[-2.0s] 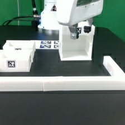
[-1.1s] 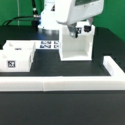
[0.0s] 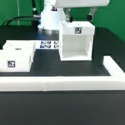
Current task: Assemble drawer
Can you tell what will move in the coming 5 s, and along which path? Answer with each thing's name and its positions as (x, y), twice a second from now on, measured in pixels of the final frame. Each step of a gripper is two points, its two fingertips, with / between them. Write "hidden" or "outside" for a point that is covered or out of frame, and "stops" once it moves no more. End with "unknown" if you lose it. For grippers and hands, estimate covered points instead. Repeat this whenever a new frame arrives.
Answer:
white drawer housing: (77, 41) (77, 41) (77, 41) (77, 41) (76, 41) (76, 41) (76, 43) (76, 48) (78, 53) (79, 54) (80, 54)
robot gripper: (70, 22)/(89, 21) (75, 23)/(96, 20) (79, 25)/(98, 23) (80, 29)/(98, 27) (88, 28)/(91, 28) (88, 28)/(91, 27) (88, 29)/(92, 28) (90, 33)/(94, 33) (93, 37)/(97, 37) (95, 38)/(100, 38) (97, 39)/(102, 40)

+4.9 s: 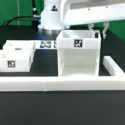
white drawer housing: (79, 54) (82, 53) (87, 52) (94, 51) (95, 52) (99, 56) (99, 57) stops
robot gripper: (96, 39)/(102, 39) (100, 41)/(104, 42) (101, 40)/(105, 41) (101, 40)/(103, 42) (102, 41)/(104, 43) (106, 46)/(108, 48) (106, 46)/(111, 51) (105, 44)/(114, 49) (103, 40)/(117, 43) (97, 35)/(116, 35) (84, 34)/(110, 31)

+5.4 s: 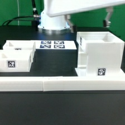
white drawer with knob: (13, 61) (13, 61) (13, 61) (13, 61) (13, 61) (13, 61) (13, 61) (13, 61) (13, 61) (14, 60) (20, 58)
robot gripper: (74, 32)/(105, 27) (55, 35)/(84, 31) (37, 38)/(64, 35) (27, 46)/(52, 46) (22, 50)/(47, 50) (18, 55)/(42, 55) (17, 59)/(41, 59) (23, 61)/(36, 61) (28, 62)/(32, 62) (29, 62)/(33, 62) (35, 59)/(39, 59)

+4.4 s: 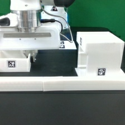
white drawer with knob: (13, 61) (19, 58) (23, 58) (28, 61) (32, 62) (38, 63) (44, 64) (49, 65) (51, 66) (54, 67) (56, 68)
robot gripper: (28, 62)/(32, 62) (34, 59)/(38, 60) (37, 59)/(41, 59) (39, 60)/(43, 59) (41, 61)/(44, 60) (43, 62)/(45, 61) (46, 63)/(47, 61) (49, 63)/(50, 62) (50, 64)/(51, 63) (52, 66)/(53, 64) (54, 67)/(54, 65)

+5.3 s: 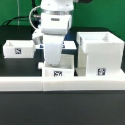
white drawer with knob: (58, 68) (58, 69) (59, 69) (61, 69) (62, 69) (62, 70) (64, 69) (65, 70) (65, 69) (65, 69) (65, 70)
robot gripper: (55, 67)/(55, 65) (54, 68)/(55, 66) (55, 68)/(56, 66) (57, 68)/(57, 66) (57, 68)/(58, 66) (57, 68)/(57, 67) (59, 68)/(59, 66) (59, 68)/(59, 67) (59, 67)/(59, 66) (59, 68)/(59, 66) (59, 69)/(59, 67)

